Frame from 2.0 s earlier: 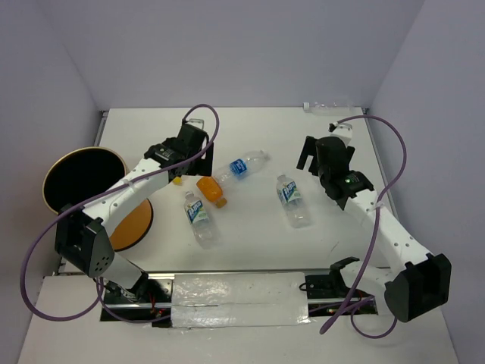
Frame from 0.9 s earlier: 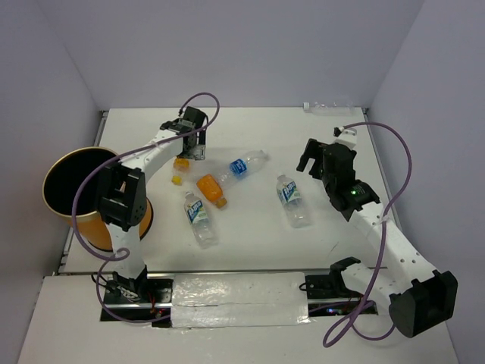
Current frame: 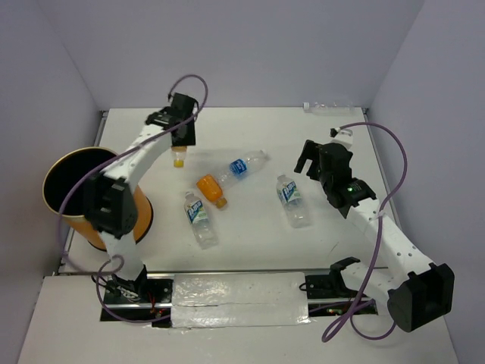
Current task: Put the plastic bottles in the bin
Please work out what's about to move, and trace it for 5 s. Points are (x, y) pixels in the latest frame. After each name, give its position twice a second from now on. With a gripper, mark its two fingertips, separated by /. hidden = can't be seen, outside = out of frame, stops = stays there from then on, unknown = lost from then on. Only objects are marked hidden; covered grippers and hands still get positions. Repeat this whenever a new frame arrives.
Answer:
small bottle with yellow cap: (180, 141) (94, 138) hidden (113, 190) (114, 193) hidden hidden hidden hidden hidden hidden
bottle with green and blue label: (199, 220) (199, 220) (199, 220) (199, 220) (199, 220) (199, 215) (186, 175) (94, 147) hidden hidden (104, 199)
robot's left gripper: (170, 143)/(187, 142) (80, 131)/(101, 120) (68, 174)/(89, 158) (88, 140)/(119, 126) (181, 188)/(207, 181) (182, 218)/(205, 208) (181, 184)/(200, 177) (59, 146)/(80, 129) (66, 176)/(92, 155) (157, 151)/(184, 141) (192, 189)/(214, 176)
robot's right gripper: (300, 159)/(326, 167) (300, 159)/(326, 167) (299, 161)/(324, 169) (297, 162)/(322, 170) (298, 164)/(323, 172) (297, 164)/(323, 173) stops

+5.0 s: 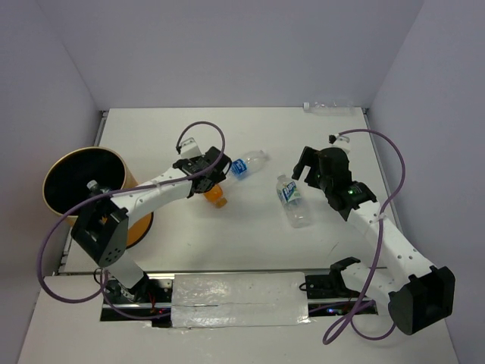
orange bottle: (211, 190) (212, 192) (152, 139) hidden hidden hidden hidden hidden hidden hidden hidden
bottle with blue label: (240, 168) (242, 167) (242, 167) (242, 167) (242, 167) (242, 167) (242, 167) (225, 148) (121, 110) (89, 163) hidden
robot's left gripper: (192, 188)/(214, 176) (201, 193)/(215, 183) (150, 138)/(168, 125) (61, 173)/(80, 149) (123, 135)/(154, 127) (208, 143)/(231, 155) (223, 162)/(241, 176) (220, 155)/(233, 162) (85, 133)/(105, 124) (76, 186)/(102, 168) (86, 160)/(115, 142)
robot's right gripper: (295, 168)/(321, 176) (294, 169)/(319, 177) (291, 171)/(315, 178) (287, 171)/(312, 178) (288, 170)/(312, 178) (298, 168)/(323, 176) (299, 164)/(324, 173) (297, 164)/(322, 172) (289, 161)/(313, 169) (288, 161)/(313, 168) (300, 149)/(323, 161)

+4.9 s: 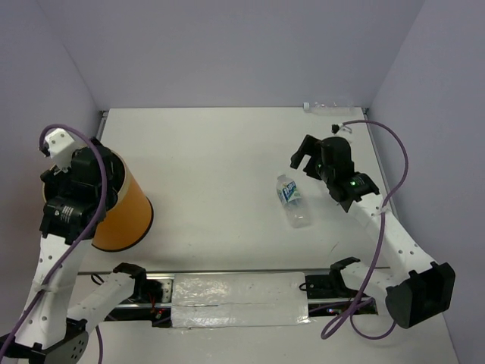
clear unlabelled bottle: (330, 108) (330, 108) (330, 108) (330, 108) (330, 108) (328, 115) (287, 98) (258, 140) (254, 152) (251, 156) (247, 156)
robot's left gripper: (75, 178)/(102, 157) (127, 126)/(156, 116) (139, 118)/(167, 110) (136, 112)/(165, 104) (143, 114)/(171, 107) (148, 122)/(175, 115) (150, 133)/(176, 127) (191, 118)/(209, 118) (227, 136)/(243, 139) (235, 138)/(250, 138) (246, 141)/(254, 140)
robot's right gripper: (294, 157)/(318, 166) (311, 124)/(326, 143) (315, 95)/(321, 116) (317, 99)/(319, 120) (319, 98)/(320, 119) (320, 110)/(321, 122) (283, 98)/(289, 109) (253, 155)/(263, 155) (250, 172)/(261, 170) (248, 174)/(259, 171) (244, 174)/(258, 171)

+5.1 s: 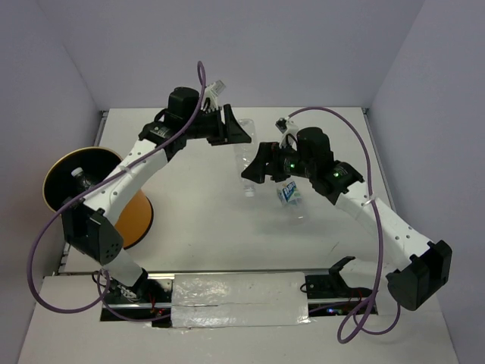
clear unlabelled bottle: (246, 155) (171, 123) hidden (111, 179) stops
bottle with green and blue label: (293, 201) (293, 201) (293, 201) (293, 201) (293, 201) (288, 195) (265, 166) (255, 172) (250, 173) (209, 162) (111, 135)
robot's left gripper: (241, 140)/(250, 138) (115, 107)/(134, 100) (62, 145)/(80, 135) (67, 157)/(98, 138) (108, 121)/(140, 110) (149, 130)/(175, 122) (212, 145)/(229, 136) (234, 152)/(250, 143) (243, 149)/(250, 146) (224, 139)/(233, 137) (87, 99)/(101, 92)
robot's right gripper: (242, 173)/(261, 170) (284, 153)/(311, 152) (278, 169)/(305, 168) (277, 178)/(304, 176) (278, 201)/(303, 198) (279, 206)/(297, 204) (258, 182)/(274, 178) (248, 187)/(264, 182) (246, 190)/(262, 185) (245, 195)/(267, 186) (272, 172)/(300, 168)

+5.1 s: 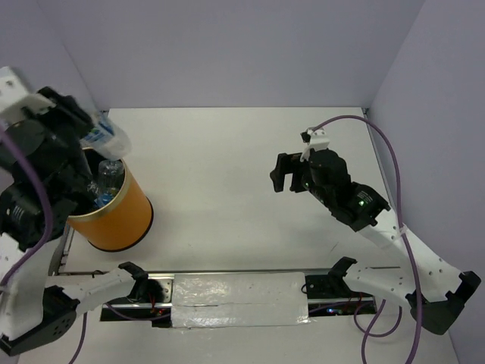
clear unlabelled bottle: (109, 179) (109, 179) (109, 183) (103, 192) hidden hidden hidden hidden hidden hidden hidden
bottle with green and blue label: (95, 130) (67, 163) hidden (82, 197) stops
clear unlabelled bottle: hidden hidden hidden (324, 179) (325, 178) (317, 172) (271, 146) (261, 151) (257, 152) (246, 144) (121, 111)
robot's left gripper: (61, 103)/(75, 94) (37, 141)/(50, 131) (51, 162)/(73, 149) (75, 115)/(106, 101) (111, 99)/(138, 88) (130, 103)/(156, 93) (211, 131)/(232, 124) (238, 137)/(258, 131) (245, 137)/(264, 131) (240, 134)/(256, 130) (105, 92)/(132, 83)
robot's right gripper: (271, 173)/(299, 168) (266, 174)/(293, 169) (279, 174)/(307, 173) (320, 175)/(347, 177) (316, 181)/(339, 177) (310, 177)/(327, 176) (265, 153)/(280, 153) (253, 157)/(267, 156) (249, 160)/(263, 157) (247, 160)/(268, 156) (278, 150)/(305, 145)

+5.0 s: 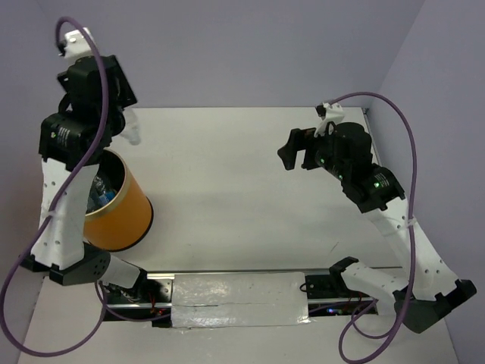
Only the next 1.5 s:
clear unlabelled bottle: (117, 110) hidden (107, 174) (109, 179)
robot's left gripper: (94, 95)/(121, 85) (48, 133)/(73, 118) (78, 162)/(108, 147) (71, 129)/(104, 113)
robot's right gripper: (278, 150)/(306, 145) (269, 155)/(295, 152) (267, 159)/(293, 156) (276, 154)/(303, 155)

